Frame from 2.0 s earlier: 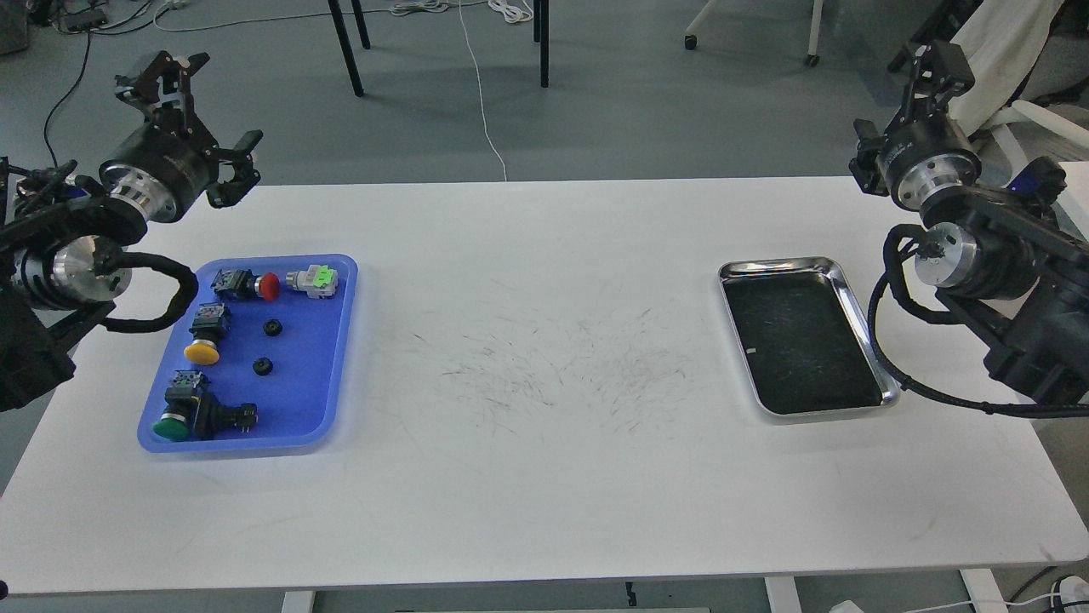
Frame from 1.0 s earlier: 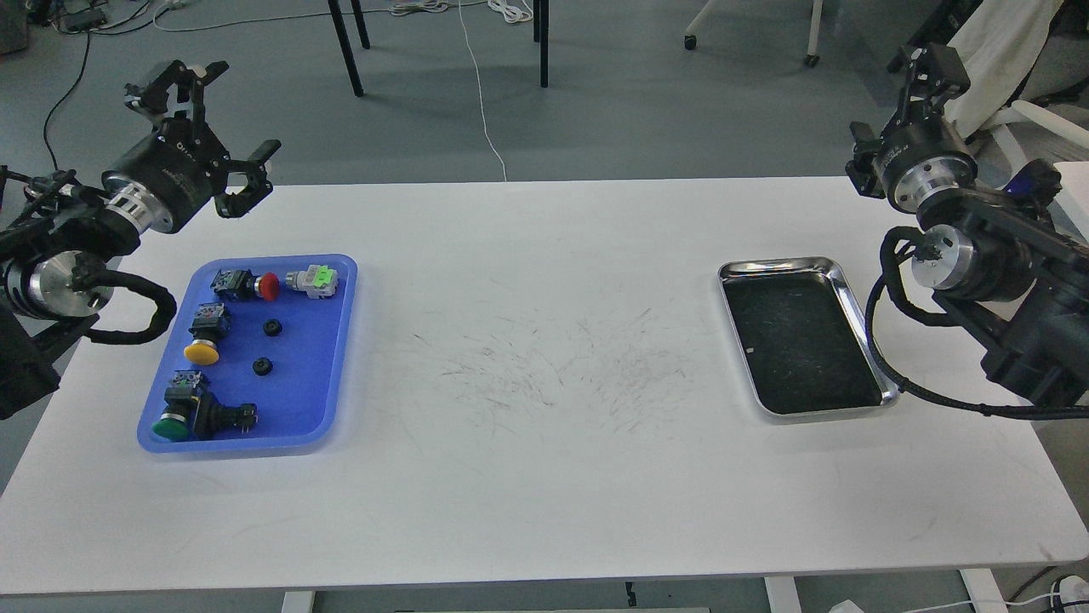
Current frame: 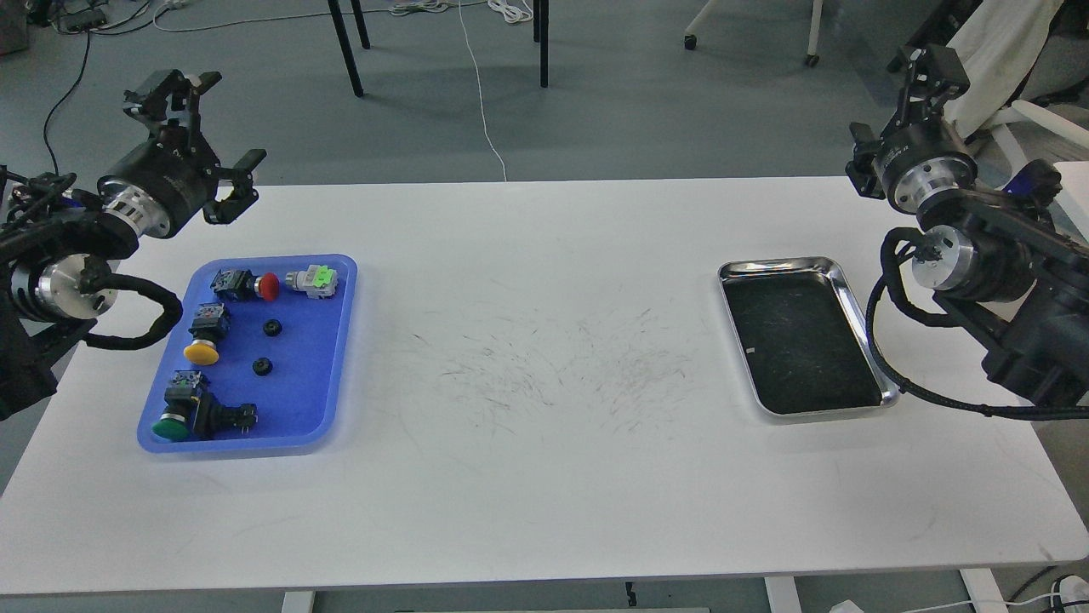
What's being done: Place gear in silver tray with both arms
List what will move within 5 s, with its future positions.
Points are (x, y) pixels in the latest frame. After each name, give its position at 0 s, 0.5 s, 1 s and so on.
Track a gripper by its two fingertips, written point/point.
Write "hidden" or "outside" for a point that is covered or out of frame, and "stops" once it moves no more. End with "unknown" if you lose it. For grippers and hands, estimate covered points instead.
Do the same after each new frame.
robot's left gripper: (215, 80)/(259, 149) (214, 85)/(257, 154) (213, 83)/(255, 151) (214, 78)/(255, 147) (217, 87)/(251, 156) (226, 87)/(247, 157) (248, 122)/(236, 183) (287, 160)/(248, 196) (337, 230)/(288, 248) (320, 253)/(271, 249) (308, 298)/(263, 292)
robot's right gripper: (909, 51)/(863, 121) (908, 54)/(862, 124) (907, 55)/(861, 124) (907, 56)/(862, 126) (905, 57)/(860, 126) (894, 63)/(850, 131) (889, 63)/(845, 132) (888, 65)/(845, 134) (895, 68)/(852, 137) stops

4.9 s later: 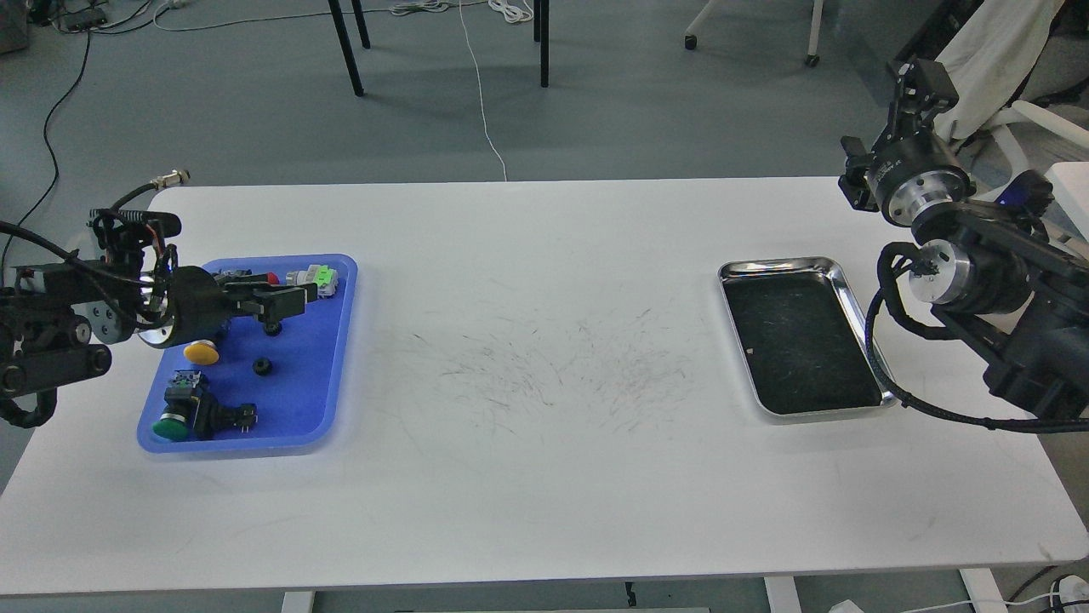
small black gear: (262, 366) (262, 366) (262, 366) (262, 366) (266, 364) (269, 364) (269, 345) (266, 311) (367, 272) (551, 327) (567, 350)
robot's left gripper: (315, 291)/(270, 284) (285, 341)/(246, 333) (273, 347)/(239, 340) (286, 362)/(255, 354) (284, 361)/(261, 355) (274, 366)/(260, 362) (266, 362)/(261, 361) (248, 324)/(245, 324) (372, 251)/(369, 250) (580, 333)/(579, 333) (560, 342)/(559, 341)
robot's right gripper: (897, 66)/(854, 135) (895, 71)/(853, 140) (894, 72)/(853, 140) (895, 73)/(854, 142) (895, 74)/(854, 142) (893, 72)/(853, 141) (894, 81)/(855, 149) (894, 92)/(855, 158) (890, 83)/(853, 151) (900, 67)/(867, 137) (904, 62)/(870, 133)

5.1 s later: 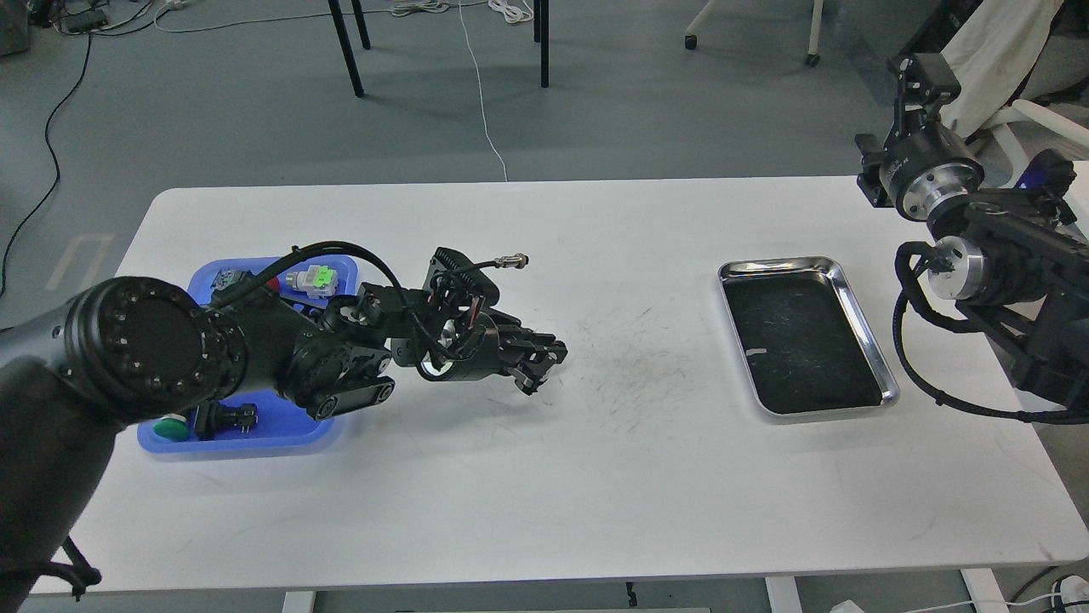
small black gear: (558, 351) (599, 368) (614, 358) (619, 356) (623, 360) (661, 427) (640, 426) stops
robot's left gripper: (559, 349)/(559, 348) (599, 365)/(599, 364) (615, 355)/(615, 354) (624, 355)/(616, 350) (629, 359)/(613, 348) (631, 363)/(607, 347) (643, 311)/(605, 292) (594, 177)/(552, 185) (392, 81)/(377, 131) (170, 18)/(197, 90) (91, 21)/(135, 97)
robot's right gripper: (898, 62)/(867, 133) (891, 69)/(865, 140) (887, 72)/(863, 142) (882, 75)/(860, 145) (882, 69)/(860, 139) (883, 70)/(860, 140) (838, 66)/(836, 134) (795, 39)/(814, 99) (718, 11)/(746, 68) (640, 98)/(692, 119) (589, 272)/(639, 241)

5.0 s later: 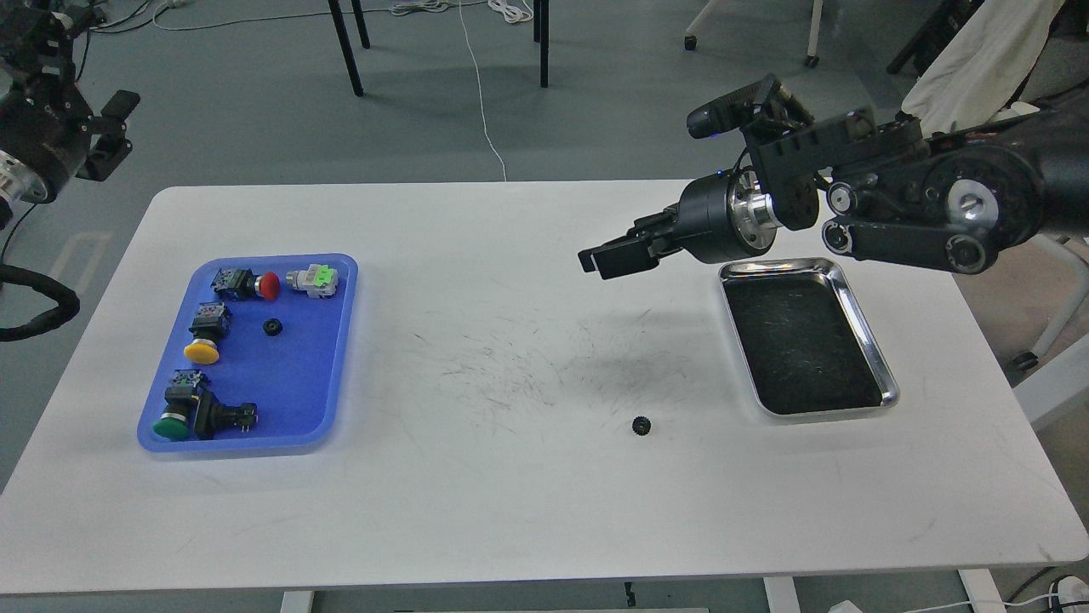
robot's left gripper: (89, 19)/(133, 95) (105, 37)/(150, 110) (155, 68)/(203, 138) (158, 70)/(205, 139) (143, 60)/(194, 130) (137, 56)/(189, 127) (118, 53)/(171, 125) (104, 49)/(159, 122) (103, 50)/(158, 122) (96, 49)/(152, 121) (83, 46)/(140, 120)
robot's right gripper: (589, 268)/(640, 238) (592, 370)/(629, 323) (620, 404)/(648, 354) (642, 428)/(660, 376) (643, 448)/(657, 399) (656, 440)/(668, 398) (648, 439)/(660, 398) (637, 440)/(647, 406) (643, 437)/(650, 411) (647, 438)/(653, 417) (648, 432)/(651, 420)

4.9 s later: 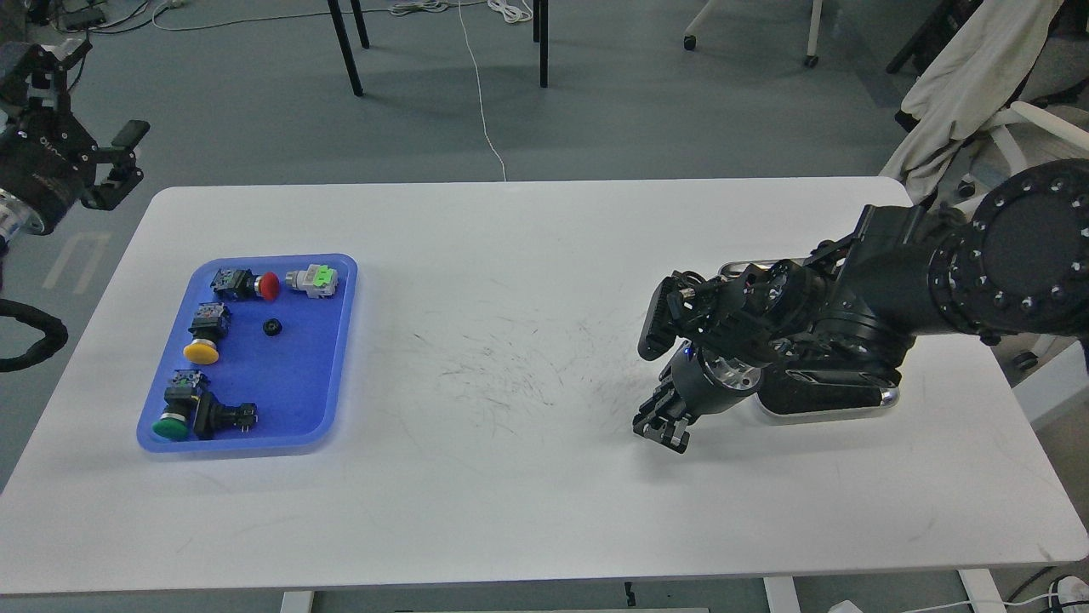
small black gear: (640, 424) (640, 417) (655, 342) (771, 325) (821, 378) (815, 366) stops
robot's left gripper: (83, 46)/(140, 120) (82, 46)/(138, 120) (85, 50)/(141, 123) (91, 51)/(146, 124) (93, 52)/(148, 124) (90, 52)/(145, 125) (90, 54)/(145, 127) (98, 71)/(150, 142) (180, 99)/(220, 169) (330, 176)/(318, 228) (328, 246)/(287, 263)
robot's right gripper: (648, 434)/(652, 420) (649, 422)/(650, 421) (660, 341)/(661, 340) (790, 333)/(791, 332) (832, 379)/(833, 378) (825, 375)/(833, 367) (798, 370)/(820, 347) (769, 230)/(817, 222) outside/(932, 53) outside/(963, 58) outside/(946, 56)

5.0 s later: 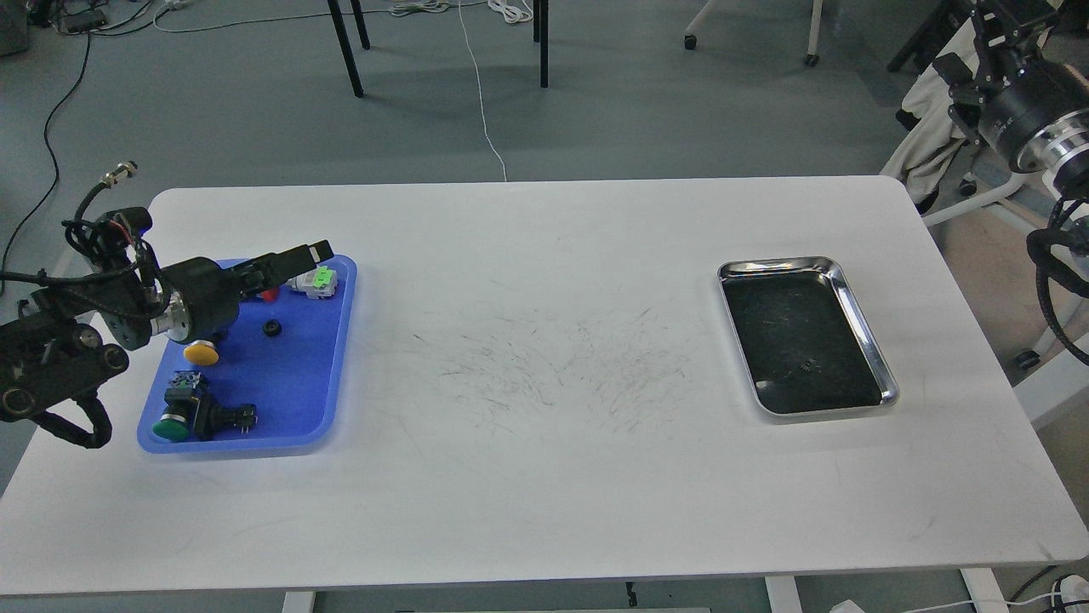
robot's left gripper: (332, 239)/(293, 259) (303, 286)/(259, 286) (302, 321)/(262, 316) (302, 324)/(267, 320) (292, 324)/(269, 321) (297, 326)/(283, 324) (282, 332)/(276, 331) (248, 294)/(244, 293) (281, 196)/(278, 196) (450, 159)/(450, 159) (573, 217)/(572, 217)
robot's right gripper: outside/(948, 56) outside/(944, 55) outside/(943, 54) outside/(942, 55) outside/(943, 57) outside/(943, 57) outside/(943, 58) outside/(943, 60) outside/(944, 65) outside/(946, 57) outside/(964, 30)

